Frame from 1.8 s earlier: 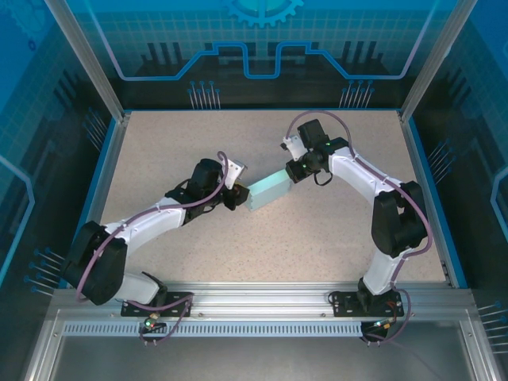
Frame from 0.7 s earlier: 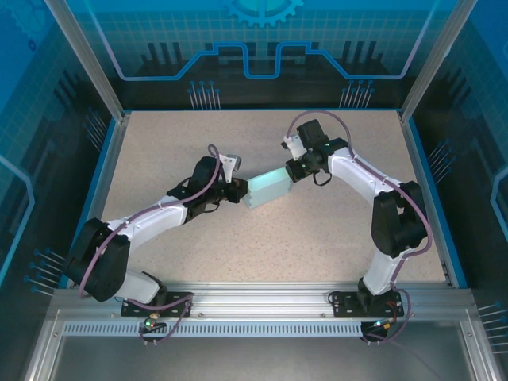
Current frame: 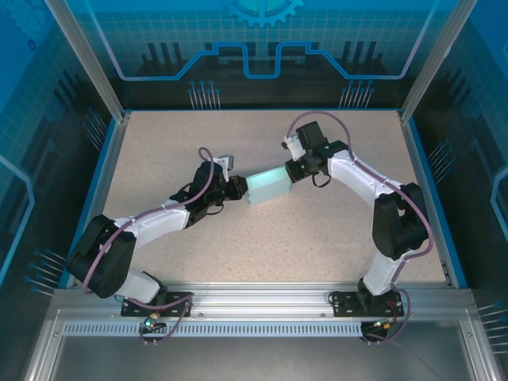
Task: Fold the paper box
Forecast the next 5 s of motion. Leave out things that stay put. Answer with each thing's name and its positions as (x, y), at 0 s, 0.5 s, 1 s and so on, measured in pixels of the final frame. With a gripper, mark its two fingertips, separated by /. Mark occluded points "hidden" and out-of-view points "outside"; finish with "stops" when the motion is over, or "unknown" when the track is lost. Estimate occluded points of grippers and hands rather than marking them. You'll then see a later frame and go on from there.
robot's left gripper: (245, 183)/(247, 183) (246, 182)/(247, 181) (247, 179)/(247, 179) (247, 179)/(248, 179) (248, 179)/(248, 178) (248, 178)/(248, 178) (248, 177)/(249, 177) (246, 179)/(247, 179) (245, 182)/(248, 181) (240, 186)/(251, 184) (228, 182)/(242, 180)

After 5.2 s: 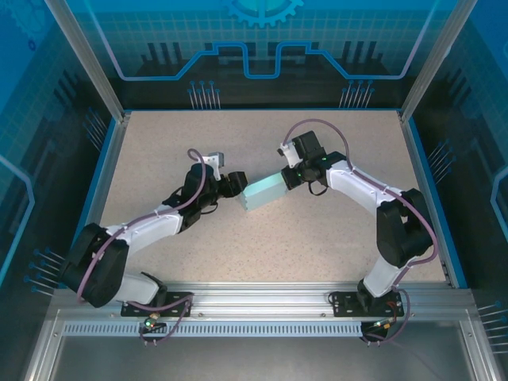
robot's left gripper: (231, 178)/(244, 176) (237, 184)/(250, 182) (241, 185)/(253, 184) (241, 185)/(254, 184) (242, 185)/(254, 184) (242, 185)/(254, 184) (242, 186)/(255, 185) (242, 187)/(255, 186) (238, 186)/(253, 186) stops
robot's right gripper: (286, 176)/(287, 176) (286, 177)/(287, 176) (286, 177)/(289, 176) (286, 177)/(294, 173) (285, 162)/(296, 157) (283, 170)/(293, 166) (283, 172)/(293, 169) (284, 174)/(294, 171) stops

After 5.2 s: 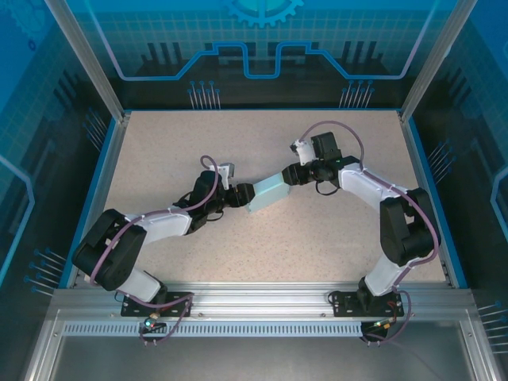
robot's right gripper: (284, 176)/(293, 173) (285, 177)/(293, 174) (285, 177)/(293, 174) (288, 178)/(297, 176) (289, 183)/(298, 180) (290, 183)/(298, 181) (289, 179)/(299, 177) (291, 181)/(301, 179) (291, 185)/(298, 183) stops

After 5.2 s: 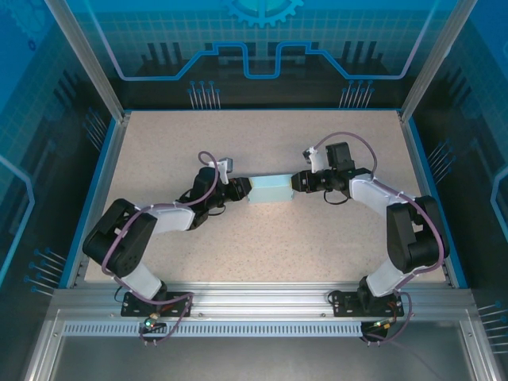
light blue paper box: (270, 188) (270, 188) (271, 187) (270, 186) (270, 184) (267, 171) (266, 166) (268, 171) (268, 166) stops
robot's left gripper: (245, 184)/(251, 183) (245, 184)/(251, 183) (246, 184)/(253, 183) (246, 184)/(253, 183) (246, 184)/(253, 182) (243, 166)/(250, 163) (243, 161)/(251, 159) (244, 166)/(253, 164) (245, 164)/(254, 162) stops
robot's right gripper: (291, 183)/(296, 182) (291, 182)/(296, 181) (288, 177)/(295, 177) (290, 178)/(298, 178) (287, 178)/(293, 178) (283, 161)/(289, 162) (282, 157)/(289, 157) (283, 163)/(290, 164) (283, 158)/(290, 159) (281, 148)/(288, 149) (283, 156)/(289, 156)

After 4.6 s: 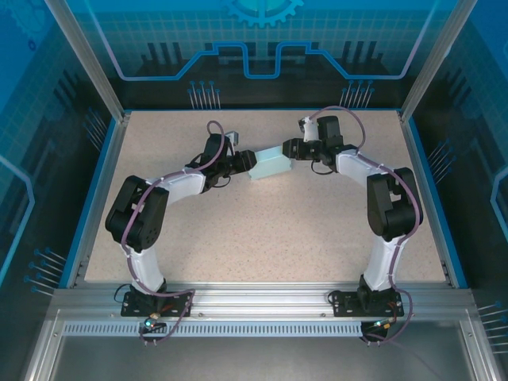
light blue paper box: (269, 162) (268, 166) (268, 170) (269, 174) (269, 177) stops
robot's left gripper: (245, 161)/(255, 159) (245, 162)/(253, 160) (245, 169)/(252, 168) (247, 180)/(254, 180) (247, 186)/(255, 186) (245, 187)/(255, 186) (228, 169)/(244, 169) (199, 171)/(223, 171) (179, 168)/(207, 166) (156, 171)/(184, 166) (161, 176)/(188, 174)
robot's right gripper: (281, 149)/(288, 149) (284, 158)/(290, 157) (286, 165)/(291, 165) (288, 177)/(293, 176) (287, 184)/(293, 183) (289, 187)/(298, 186) (304, 170)/(316, 167) (327, 167)/(356, 165) (337, 167)/(367, 168) (336, 172)/(365, 171) (331, 176)/(359, 172)

